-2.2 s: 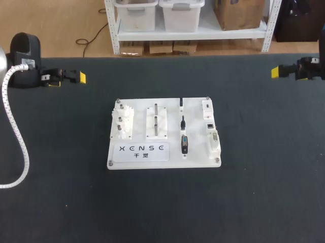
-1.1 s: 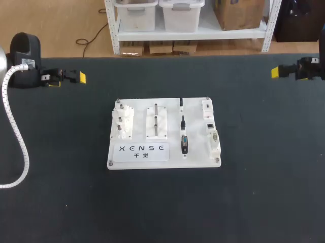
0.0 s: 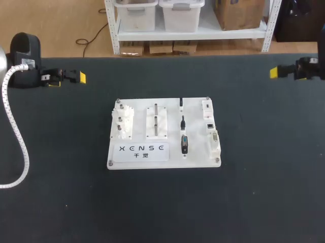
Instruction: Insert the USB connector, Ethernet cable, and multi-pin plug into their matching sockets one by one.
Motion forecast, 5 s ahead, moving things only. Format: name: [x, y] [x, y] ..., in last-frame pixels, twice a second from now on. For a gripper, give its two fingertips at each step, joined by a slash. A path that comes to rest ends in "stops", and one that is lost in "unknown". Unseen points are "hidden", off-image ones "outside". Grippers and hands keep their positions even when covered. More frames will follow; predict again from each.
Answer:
robot's right gripper: [272, 75]/[293, 76] [218, 78]/[243, 75] [180, 95]/[210, 93] [173, 98]/[203, 93] [172, 96]/[203, 95] [166, 95]/[195, 95] [174, 101]/[196, 101] [178, 104]/[190, 104] [180, 102]/[187, 103] [181, 102]/[184, 102] [181, 100]/[184, 100]

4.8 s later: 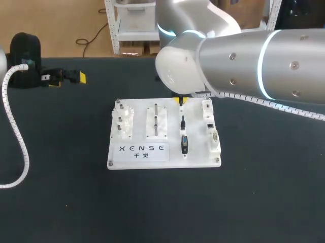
small black USB connector: [181, 102] [184, 95] [200, 92] [208, 99] [211, 102] [209, 102] [209, 103] [208, 103] [208, 103] hidden hidden
robot's right gripper: [181, 102]/[184, 102] [182, 93]/[185, 93] [204, 94]/[207, 94] [212, 102]/[215, 102] [209, 101]/[212, 101] [207, 102]/[210, 102] [211, 105]/[213, 105] [203, 105]/[214, 105] [185, 104]/[215, 102] [176, 123]/[207, 120] [180, 127]/[195, 126]

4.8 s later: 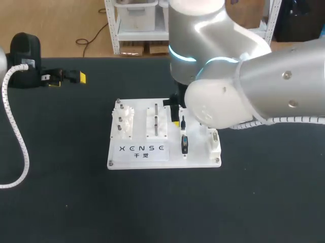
black Ethernet plug: [183, 123] [183, 123] [183, 123] [183, 123] [184, 119] [197, 116] [209, 117] [211, 119] [211, 120] stops
robot's right gripper: [181, 125]/[201, 123] [178, 129]/[189, 129] [180, 128]/[189, 128] [181, 125]/[187, 125] [181, 123]/[186, 123] [197, 117]/[202, 117] [209, 119]/[213, 119] [210, 120]/[215, 120] [210, 122]/[215, 122] [210, 123]/[214, 123] [210, 125]/[215, 125]

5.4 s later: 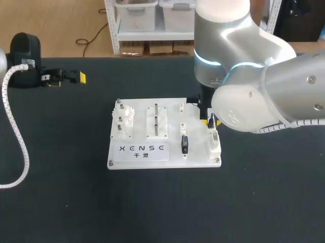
robot's right gripper: [209, 123]/[217, 124] [189, 111]/[219, 111] [175, 128]/[207, 126] [169, 139]/[201, 136] [167, 140]/[199, 137] [168, 140]/[199, 137] [173, 142]/[196, 140] [180, 145]/[195, 144] [182, 146]/[193, 146] [184, 146]/[190, 146] [184, 141]/[190, 141]

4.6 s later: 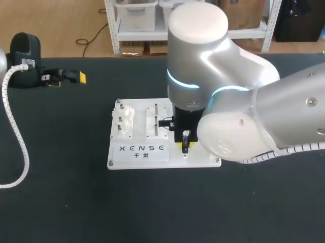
black multi-pin plug with blue mark: [185, 144] [187, 138] [194, 133] [206, 130] [216, 128] [217, 131] [218, 132] stops
robot's right gripper: [184, 146]/[190, 145] [185, 140]/[191, 139] [192, 132]/[199, 132] [206, 126]/[213, 126] [215, 129]/[221, 129] [216, 132]/[223, 132] [216, 133]/[222, 133] [215, 133]/[222, 133] [216, 132]/[222, 132] [215, 133]/[221, 133] [217, 136]/[223, 136]

